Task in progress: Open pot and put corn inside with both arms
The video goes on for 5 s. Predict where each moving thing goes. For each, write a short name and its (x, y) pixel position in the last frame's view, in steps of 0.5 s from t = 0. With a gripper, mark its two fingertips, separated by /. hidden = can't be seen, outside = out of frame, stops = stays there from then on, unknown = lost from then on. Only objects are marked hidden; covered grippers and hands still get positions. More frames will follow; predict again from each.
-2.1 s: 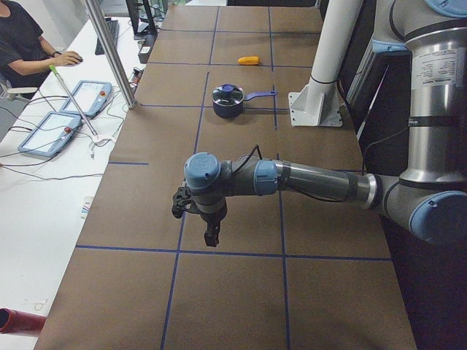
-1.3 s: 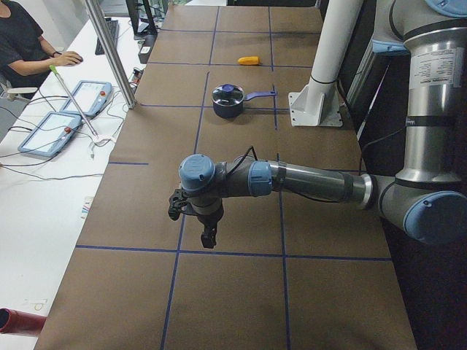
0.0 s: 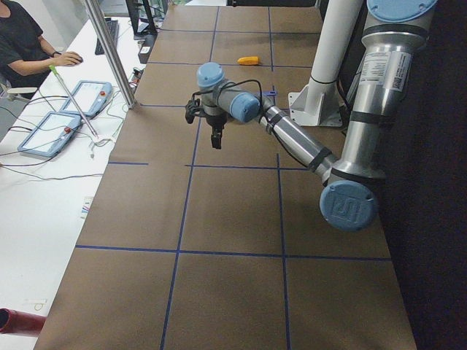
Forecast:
glass lid with blue knob: hidden hidden hidden (228, 95) (228, 95) (228, 95) (228, 94) (228, 93) (228, 95) (229, 101) (230, 121)
left gripper: (218, 149)/(215, 147) (219, 125)/(217, 122) (220, 101)/(220, 98) (222, 89)/(222, 85) (223, 89)/(224, 85) (225, 90)/(227, 86) (225, 89)/(227, 85) (225, 88)/(227, 84) (226, 90)/(227, 87) (227, 97)/(228, 93) (228, 118)/(229, 114)
right gripper: outside outside outside (236, 9)/(236, 7) (236, 10)/(236, 8) (236, 12)/(236, 9) (236, 12)/(236, 10) (236, 12)/(236, 10) (236, 14)/(236, 12) (235, 19)/(235, 17) (234, 22)/(234, 20)

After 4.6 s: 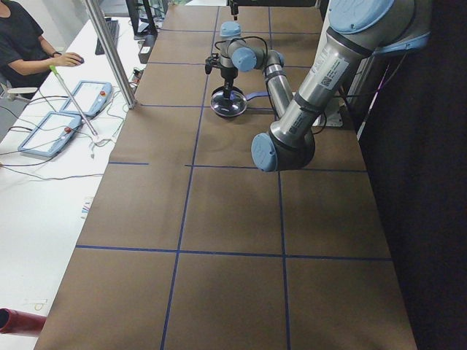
glass lid with blue knob: (229, 103) (230, 127) (228, 138) (228, 144) stops
left gripper: (227, 98)/(228, 95) (229, 124)/(230, 120) (226, 136)/(228, 131) (225, 140)/(226, 136) (225, 138)/(227, 134) (226, 136)/(228, 133) (227, 135)/(229, 131) (228, 134)/(229, 131) (229, 133)/(230, 129) (230, 130)/(231, 127) (231, 129)/(232, 126)
right gripper: (235, 20)/(235, 18) (234, 22)/(234, 20) (234, 23)/(234, 20) (234, 25)/(234, 23) (235, 30)/(235, 27) (240, 42)/(240, 40) (246, 57)/(246, 54) (248, 62)/(248, 58) (249, 63)/(249, 60) (243, 61)/(243, 58) (236, 70)/(236, 67)

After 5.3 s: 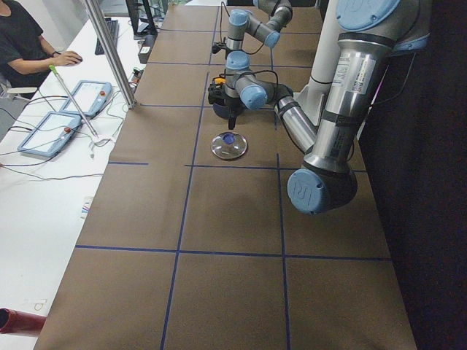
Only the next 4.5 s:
yellow corn cob: (225, 81) (226, 92) (227, 103) hidden (227, 105) stops
left gripper: (231, 129)/(232, 126) (231, 131)/(232, 127) (231, 133)/(232, 129) (224, 158)/(225, 154) (208, 195)/(205, 191) (201, 221)/(197, 217) (202, 237)/(202, 232) (203, 248)/(207, 244) stops
right gripper: (229, 83)/(229, 79) (229, 87)/(229, 83) (230, 89)/(230, 85) (224, 53)/(225, 51) (227, 24)/(227, 22) outside outside outside outside outside

